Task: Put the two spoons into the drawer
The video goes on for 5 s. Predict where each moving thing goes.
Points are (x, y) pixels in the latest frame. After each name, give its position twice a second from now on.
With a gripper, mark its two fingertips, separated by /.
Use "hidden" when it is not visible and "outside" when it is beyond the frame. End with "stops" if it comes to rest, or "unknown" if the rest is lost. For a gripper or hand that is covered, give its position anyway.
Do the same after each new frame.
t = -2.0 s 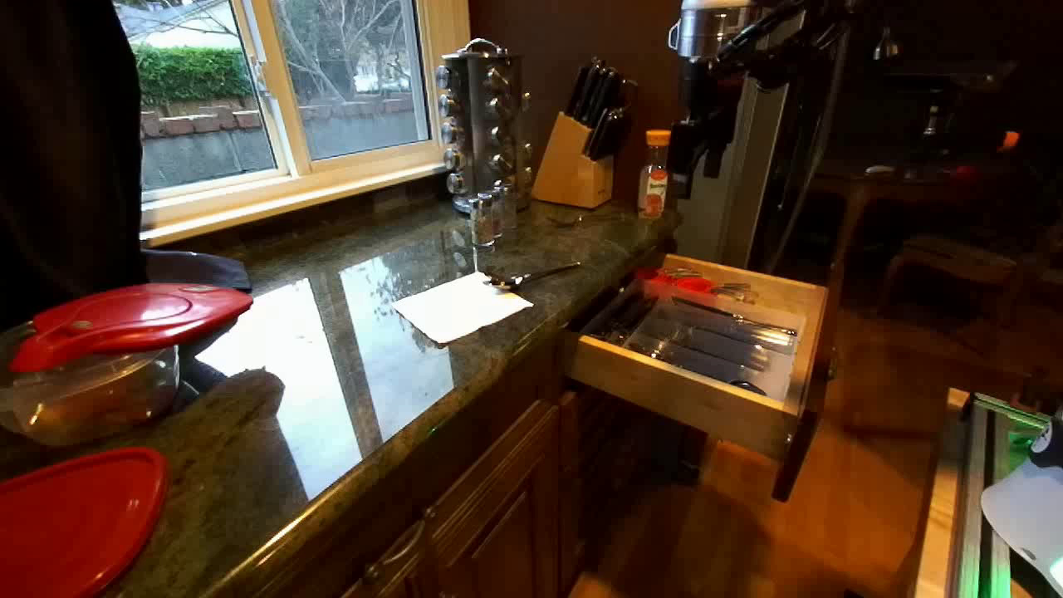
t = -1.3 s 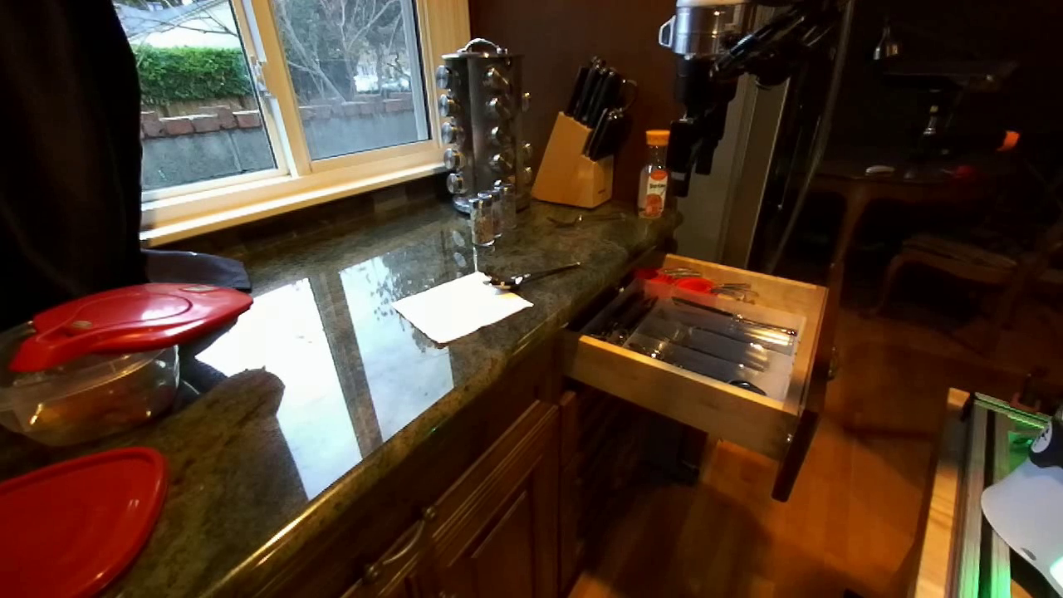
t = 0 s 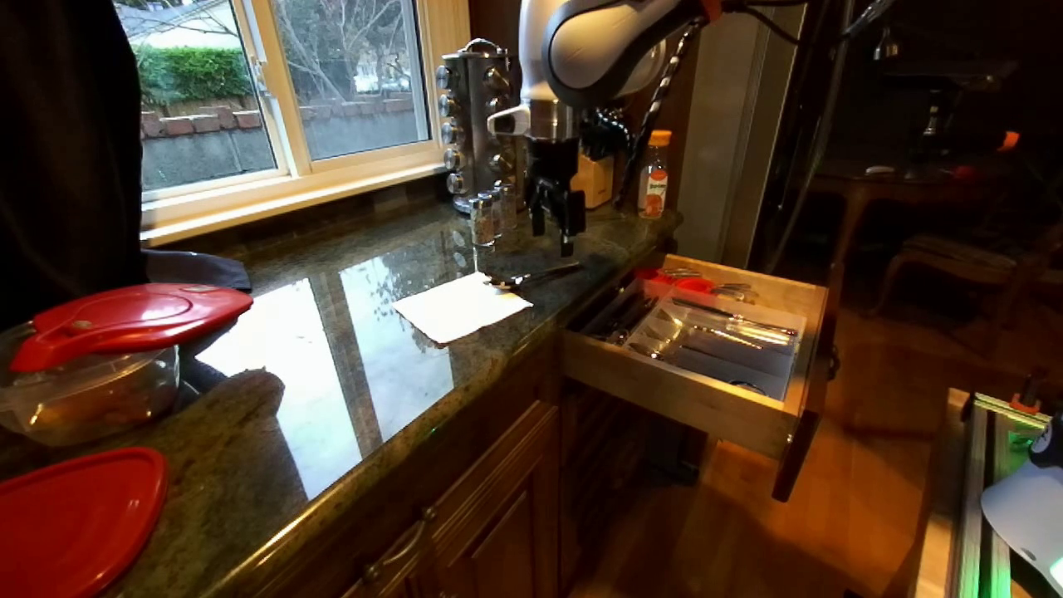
metal spoon: (533, 277) (533, 277) (531, 277) (524, 275) (520, 272) (520, 272) (520, 272) (520, 272) (518, 271) (522, 256) (526, 238)
metal spoon: (531, 274) (531, 274) (530, 274) (523, 271) (517, 269) (517, 269) (517, 269) (517, 269) (517, 268) (520, 253) (524, 236)
gripper: (540, 236)/(566, 255) (517, 257)/(556, 270) (519, 273)/(547, 280) (522, 265)/(525, 266) (528, 220)/(528, 220) (524, 224)/(532, 229) (508, 245)/(531, 261) (506, 258)/(533, 276) (513, 267)/(526, 276) (518, 270)/(521, 272) (526, 255)/(528, 257)

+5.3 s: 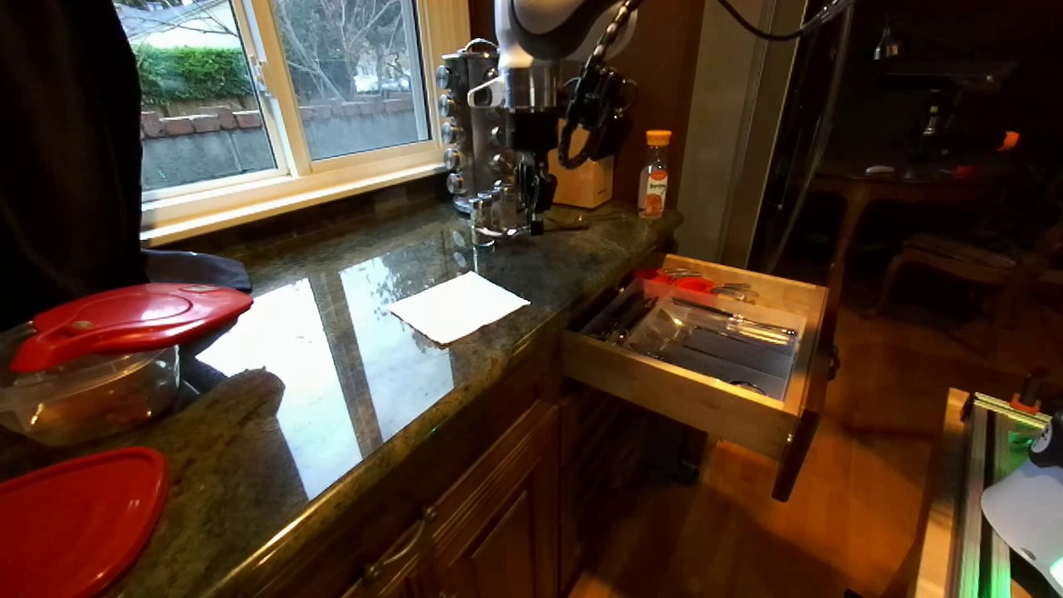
metal spoon: (528, 229) (581, 243) (628, 256) (655, 277) (684, 303) (701, 321) (700, 342) (695, 355) (690, 359) (680, 357) (670, 355)
metal spoon: (527, 228) (578, 240) (624, 253) (652, 274) (680, 299) (699, 318) (699, 338) (694, 352) (688, 355) (678, 354) (667, 351)
gripper: (536, 232)/(538, 234) (577, 227)/(577, 228) (636, 266)/(636, 267) (645, 272)/(645, 273) (685, 308)/(685, 309) (706, 325)/(706, 326) (702, 345)/(701, 346) (701, 361)/(701, 363) (695, 361)/(695, 363) (686, 362)/(686, 365) (677, 359)/(673, 365)

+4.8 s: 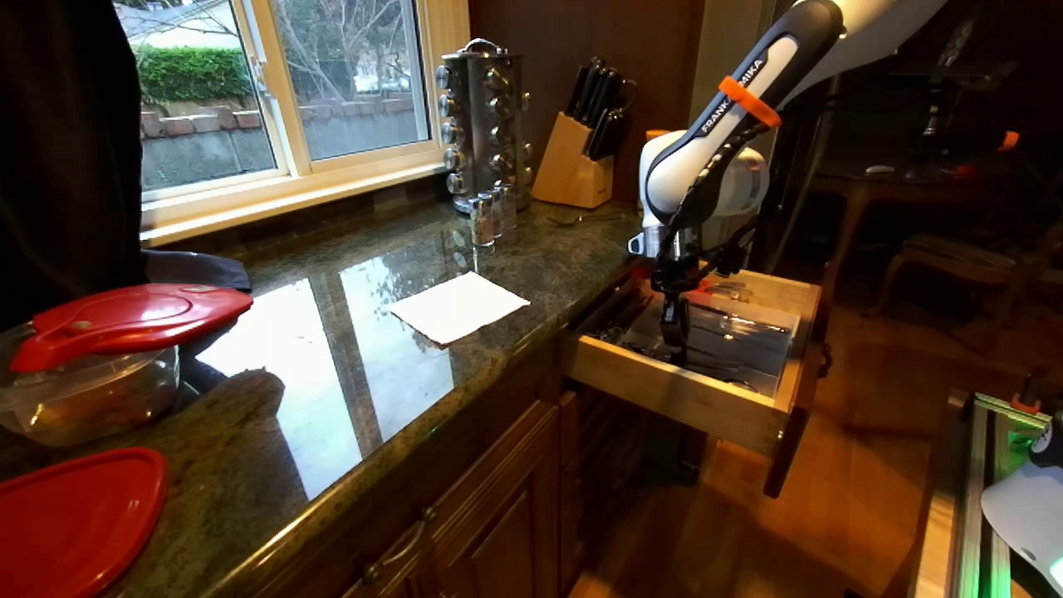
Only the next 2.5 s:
gripper: (681, 363)/(680, 365) (672, 353)/(664, 365) (671, 350)/(661, 363) (689, 301)/(677, 311) (715, 233)/(705, 246) (699, 170)/(695, 184)

